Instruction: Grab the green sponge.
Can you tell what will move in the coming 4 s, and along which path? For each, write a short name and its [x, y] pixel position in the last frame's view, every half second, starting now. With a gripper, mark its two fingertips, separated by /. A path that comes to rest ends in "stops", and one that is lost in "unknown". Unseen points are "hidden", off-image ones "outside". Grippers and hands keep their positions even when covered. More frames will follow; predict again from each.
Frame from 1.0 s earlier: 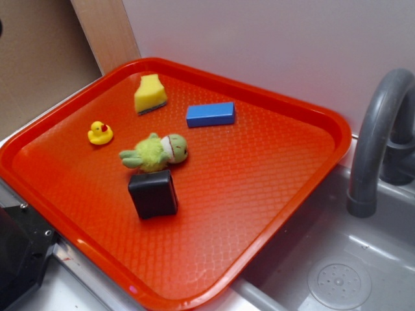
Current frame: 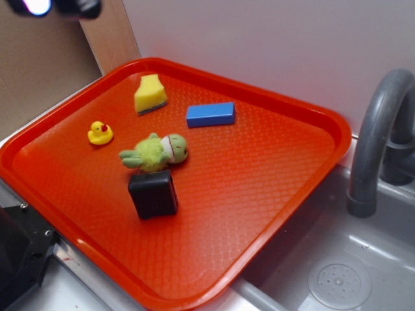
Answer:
yellow sponge with green scouring pad: [150, 95] [150, 95] [150, 95] [150, 95] [150, 95] [151, 94] [152, 94] [146, 87] [132, 62]
black robot gripper: [32, 11]/[86, 13] [62, 6]/[118, 2] [88, 45]/[137, 30] [118, 73]/[164, 61] [138, 83]/[180, 75] [124, 81]/[167, 77] [137, 94]/[176, 91] [135, 87]/[166, 87] [127, 64]/[154, 64]

